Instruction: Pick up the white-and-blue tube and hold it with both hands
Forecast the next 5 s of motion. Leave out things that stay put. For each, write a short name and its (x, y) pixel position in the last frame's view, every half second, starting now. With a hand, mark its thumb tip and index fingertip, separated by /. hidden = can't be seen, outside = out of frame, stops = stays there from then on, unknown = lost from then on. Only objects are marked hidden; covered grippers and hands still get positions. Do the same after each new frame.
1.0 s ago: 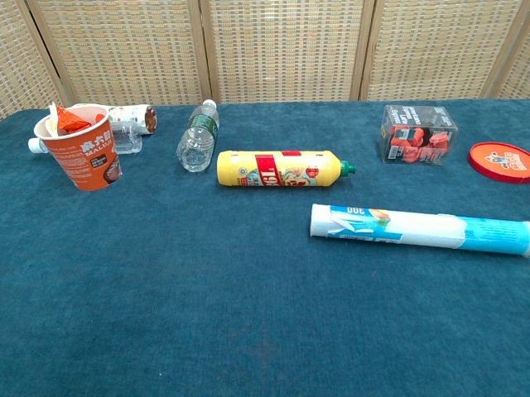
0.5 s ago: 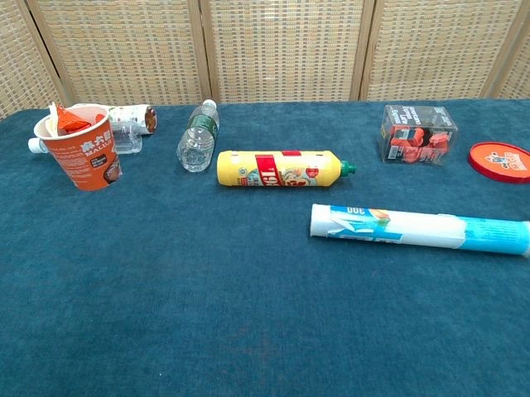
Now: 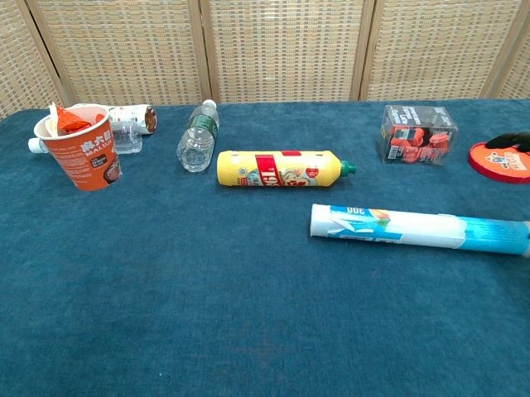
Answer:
white-and-blue tube: (422, 229) (422, 229) (422, 229) (421, 216) (379, 172) (321, 161) (297, 152) (287, 144) (280, 142) (277, 138) (265, 120)
left robot hand: outside outside outside outside outside (128, 158)/(175, 64) (162, 173)/(203, 84) (220, 197)/(249, 116) (247, 188)/(254, 125) (247, 168)/(247, 124) (240, 149)/(233, 109)
right robot hand: (528, 237)/(486, 146) (470, 250)/(441, 198) (462, 253)/(447, 217) (460, 241)/(453, 207) (422, 201)/(413, 160) (370, 176)/(359, 137) (344, 163)/(336, 125) (332, 159)/(327, 119) (327, 157)/(323, 117) (326, 155)/(322, 112) (354, 159)/(329, 77)

